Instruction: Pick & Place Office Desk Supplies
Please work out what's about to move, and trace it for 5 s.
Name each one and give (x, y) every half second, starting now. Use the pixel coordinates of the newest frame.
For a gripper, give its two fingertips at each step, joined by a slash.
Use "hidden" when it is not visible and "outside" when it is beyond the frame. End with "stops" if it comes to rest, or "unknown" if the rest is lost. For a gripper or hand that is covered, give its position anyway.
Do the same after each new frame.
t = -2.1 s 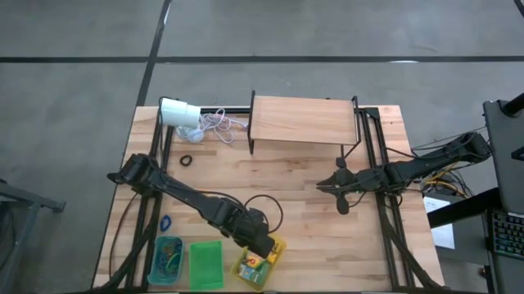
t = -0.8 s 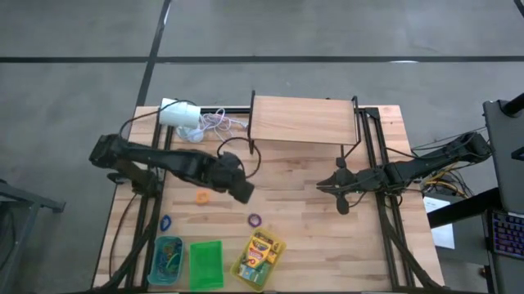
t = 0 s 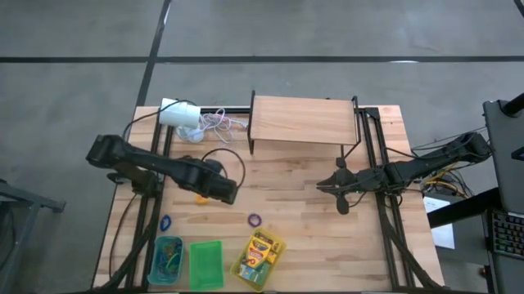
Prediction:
orange hair tie: (202, 197) (202, 197) (202, 197) (202, 197) (203, 198) (204, 198) (204, 212) (203, 234) (203, 250) (202, 261) (203, 262)
robot's left gripper: (213, 188)/(218, 190) (201, 196)/(211, 197) (200, 198)/(209, 200) (203, 198)/(212, 200) (204, 199)/(209, 200) (209, 200)/(210, 200) (211, 205)/(212, 205) (213, 228)/(214, 228) (214, 255)/(216, 255) (208, 264)/(209, 264) (207, 257)/(210, 257)

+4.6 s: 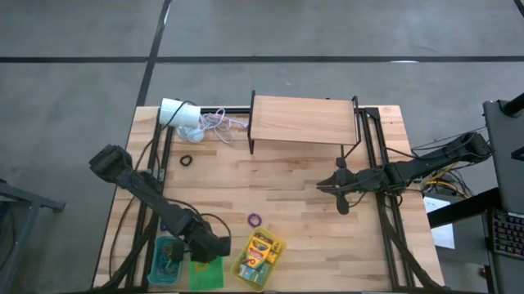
robot's left gripper: (207, 262)/(208, 262) (206, 257)/(211, 256) (205, 260)/(213, 259) (191, 220)/(198, 219) (176, 212)/(183, 210) (170, 224)/(177, 222) (166, 221)/(173, 219) (168, 224)/(175, 223) (166, 224)/(173, 223) (168, 223)/(175, 222) (172, 220)/(178, 219)

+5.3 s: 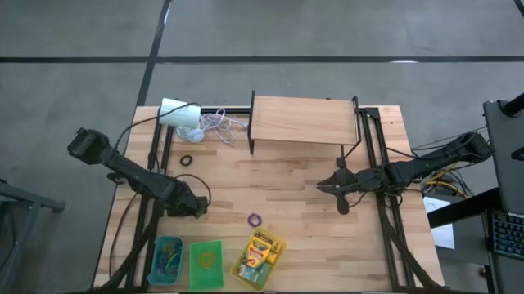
blue hair tie: hidden hidden hidden hidden hidden hidden (201, 216) (210, 231) (211, 254) (211, 261) (213, 259)
robot's left gripper: (182, 214)/(188, 213) (183, 211)/(189, 211) (184, 212)/(190, 212) (184, 211)/(190, 212) (188, 210)/(188, 210) (191, 211)/(191, 211) (201, 210)/(201, 210) (214, 224)/(214, 224) (209, 258)/(209, 258) (210, 262)/(210, 262) (208, 262)/(212, 261)

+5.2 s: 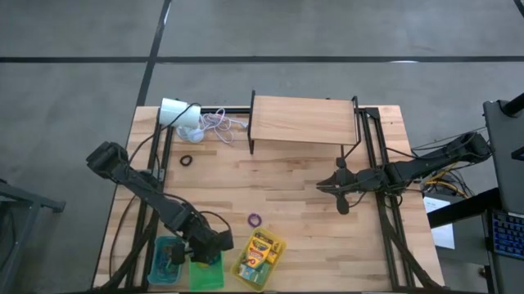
robot's left gripper: (207, 262)/(213, 260) (203, 244)/(209, 242) (189, 176)/(194, 175) (184, 157)/(189, 158) (187, 160)/(192, 161) (187, 164)/(191, 164) (189, 163)/(193, 164) (191, 163)/(192, 164) (192, 164)/(192, 164) (194, 162)/(194, 162) (200, 172)/(200, 172)

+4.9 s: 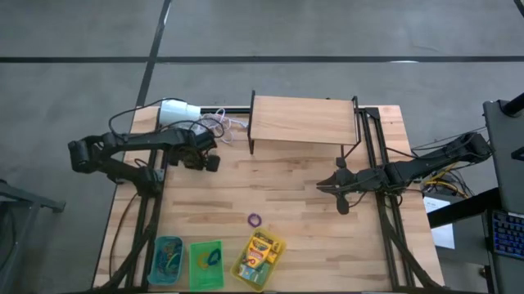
black hair tie: hidden hidden hidden hidden (206, 268) (212, 275) stops
robot's left gripper: (200, 167)/(200, 167) (204, 197)/(204, 197) (206, 225)/(206, 225) (211, 250)/(211, 250) (206, 272)/(206, 272) (203, 270)/(208, 270) (204, 259)/(210, 259) (211, 227)/(215, 229) (229, 194)/(233, 198) (241, 198)/(243, 202) (248, 207)/(250, 211)

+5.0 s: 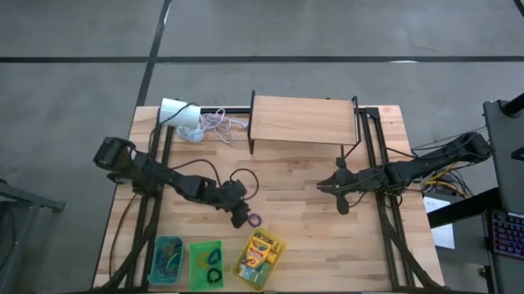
purple hair tie: (255, 220) (254, 219) (253, 219) (246, 214) hidden hidden hidden hidden hidden hidden hidden
robot's left gripper: (248, 206)/(250, 210) (253, 214)/(255, 219) (252, 211)/(254, 216) (241, 205)/(244, 209) (233, 202)/(236, 206) (230, 204)/(233, 208) (220, 209)/(224, 212) (221, 209)/(225, 213) (221, 210)/(223, 212) (222, 210)/(224, 212) (217, 217)/(219, 218)

